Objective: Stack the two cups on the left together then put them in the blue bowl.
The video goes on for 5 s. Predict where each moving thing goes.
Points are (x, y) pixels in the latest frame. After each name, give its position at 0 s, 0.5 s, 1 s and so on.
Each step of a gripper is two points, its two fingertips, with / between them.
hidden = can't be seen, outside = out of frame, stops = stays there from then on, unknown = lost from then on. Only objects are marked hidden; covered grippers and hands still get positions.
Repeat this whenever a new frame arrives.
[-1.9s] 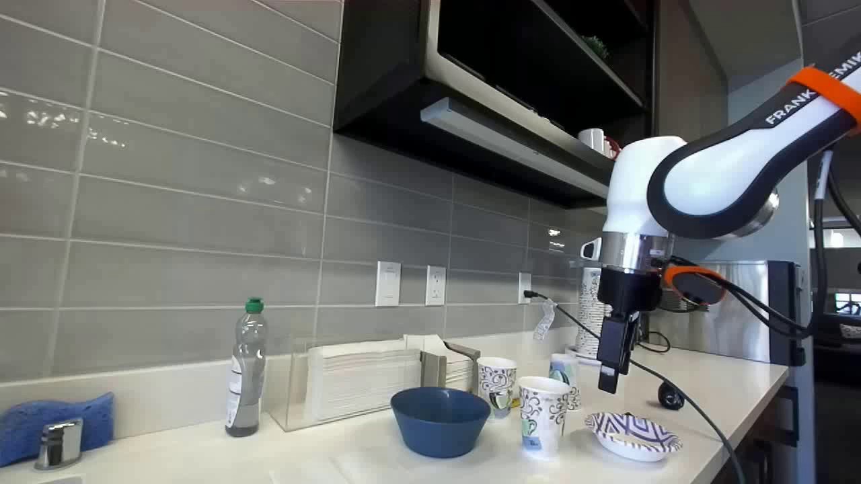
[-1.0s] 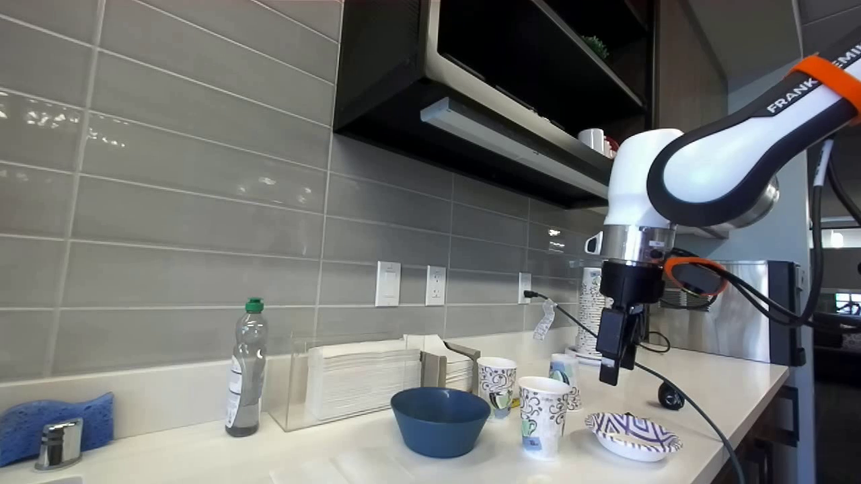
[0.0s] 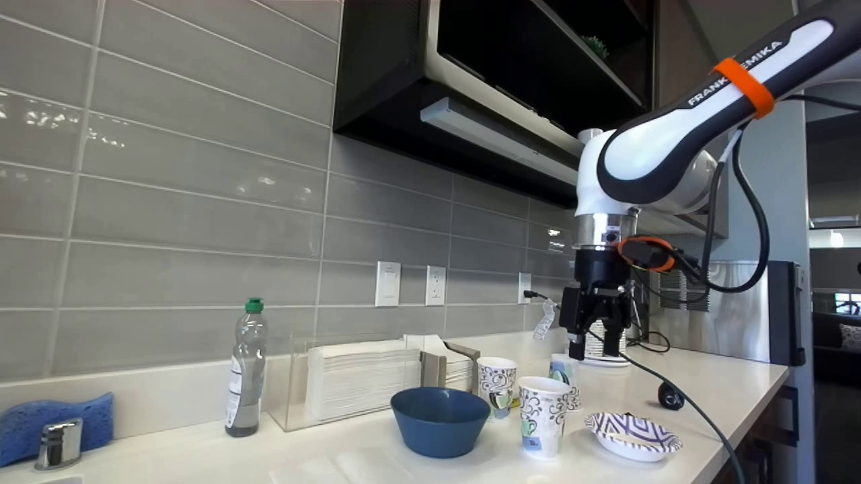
patterned paper cup: (543, 418) (543, 418) (543, 418) (543, 418) (542, 418) (538, 390) (533, 351) (528, 312) (518, 313) (507, 325) (504, 333)
gripper: (611, 354)/(578, 358) (595, 366)/(562, 370) (586, 370)/(553, 373) (570, 381)/(553, 382) (568, 393)/(551, 394) (557, 391)/(556, 391) (556, 349)/(555, 348) (549, 292)/(547, 292) (534, 293)/(533, 293) (526, 310)/(525, 310) (523, 319)/(522, 319)

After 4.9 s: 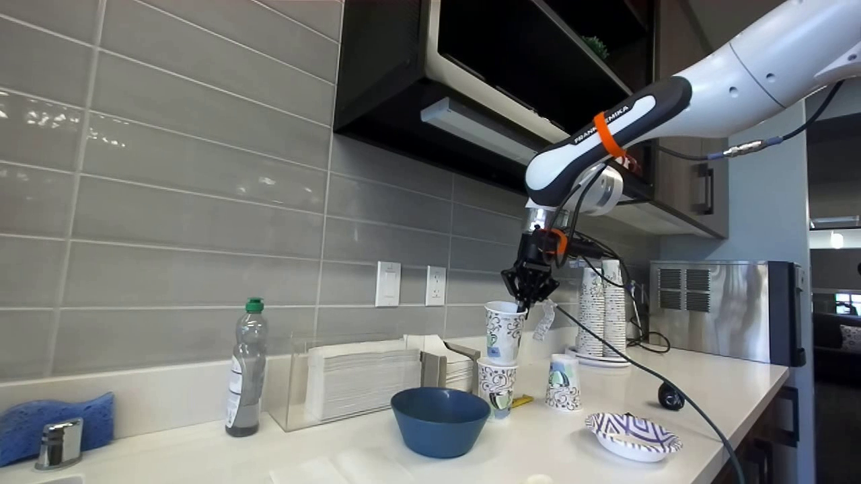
patterned paper cup: (504, 332) (502, 339) (498, 376) (498, 382) (498, 382) (498, 382) (497, 383) (493, 366) (496, 340) (488, 344) (474, 359)
patterned paper cup: (496, 387) (496, 387) (496, 387) (496, 387) (496, 387) (496, 387) (495, 389) (492, 373) (495, 347) (486, 351) (472, 366)
gripper: (523, 318)/(522, 318) (521, 324)/(520, 324) (527, 330)/(512, 328) (537, 338)/(504, 334) (537, 359)/(501, 356) (526, 371)/(508, 369) (517, 370)/(515, 370) (512, 356)/(510, 355) (519, 325)/(517, 324) (504, 319)/(503, 319) (495, 339)/(494, 339)

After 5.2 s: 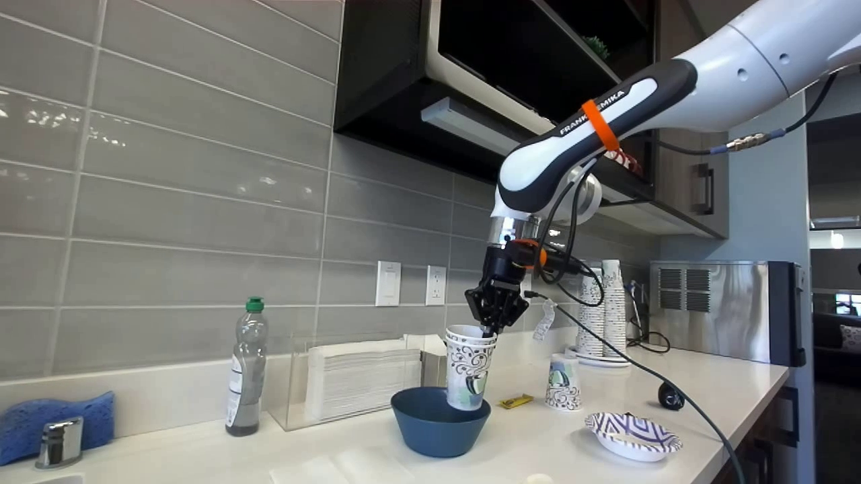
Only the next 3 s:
patterned paper cup: (468, 364) (452, 377) (445, 395) stops
patterned paper cup: (467, 372) (450, 385) (445, 403) stops
gripper: (489, 347)/(487, 347) (473, 359)/(471, 359) (467, 377)/(465, 377) (471, 380)/(457, 380) (475, 360)/(441, 357) (498, 317)/(461, 312) (526, 290)/(495, 284)

